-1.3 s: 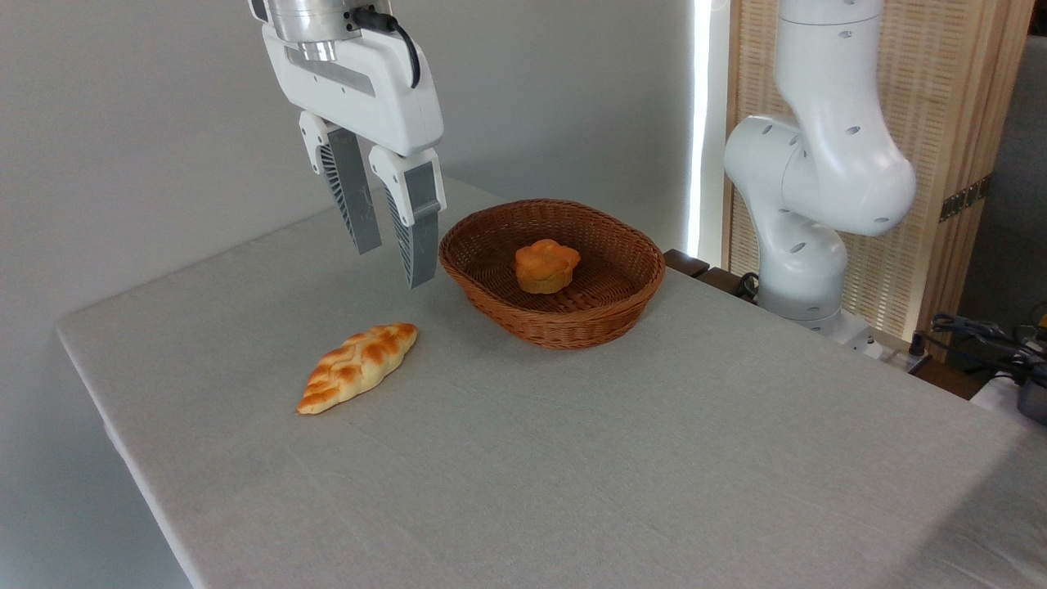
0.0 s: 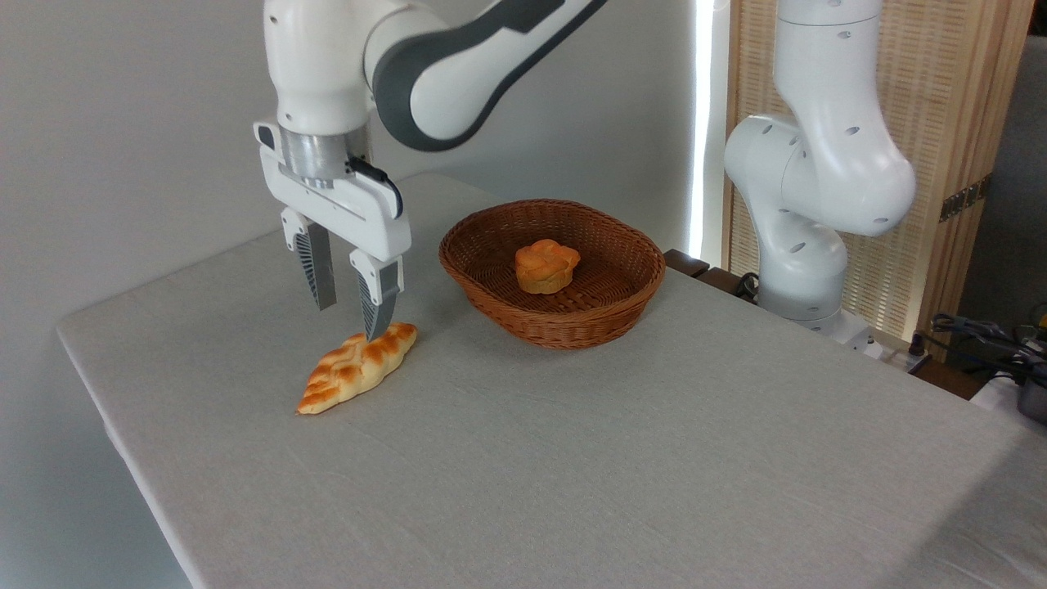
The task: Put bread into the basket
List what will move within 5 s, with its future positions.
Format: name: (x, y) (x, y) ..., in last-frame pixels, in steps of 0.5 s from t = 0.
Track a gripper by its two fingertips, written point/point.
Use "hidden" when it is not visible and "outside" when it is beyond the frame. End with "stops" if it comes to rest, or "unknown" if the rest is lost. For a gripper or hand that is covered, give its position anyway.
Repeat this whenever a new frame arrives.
braided bread loaf: (357, 366) (357, 366) (354, 364) (347, 357) (340, 349) (368, 303) (482, 252) (545, 230) (541, 246) (540, 269) (532, 296)
robot gripper: (326, 308)/(375, 340) (336, 329)/(384, 363) (341, 340)/(385, 372) (339, 334)/(376, 360) (337, 329)/(366, 349) (365, 283)/(391, 298) (477, 234)/(500, 248) (539, 214)/(561, 228) (529, 228)/(555, 245) (524, 225)/(558, 248) (495, 222)/(535, 249)

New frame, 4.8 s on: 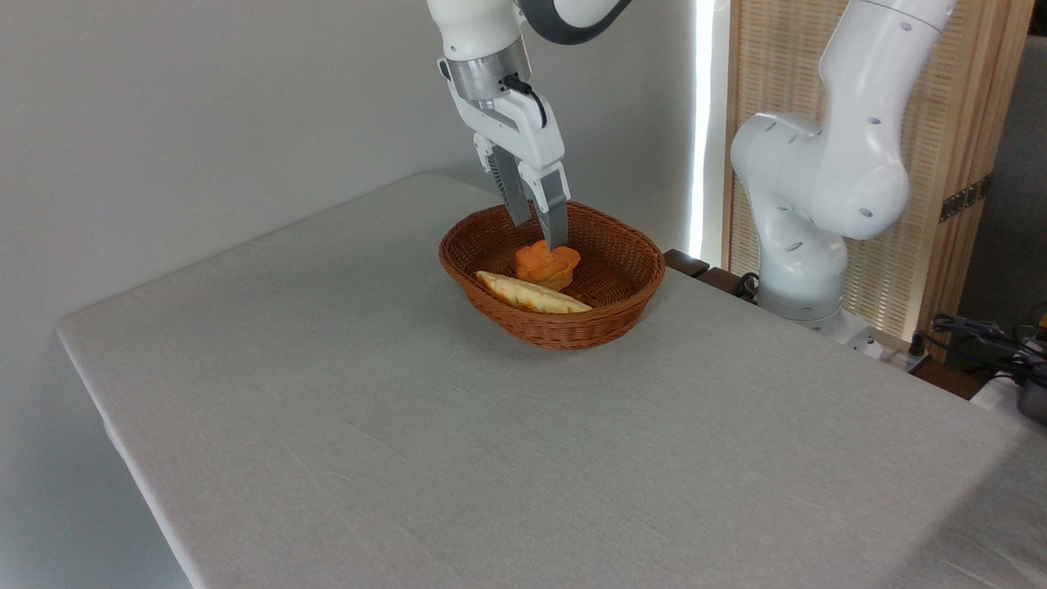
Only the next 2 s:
robot gripper: (520, 224)/(558, 249) (458, 220)/(501, 249) (396, 215)/(445, 249) (360, 223)/(413, 258) (363, 244)/(419, 278)

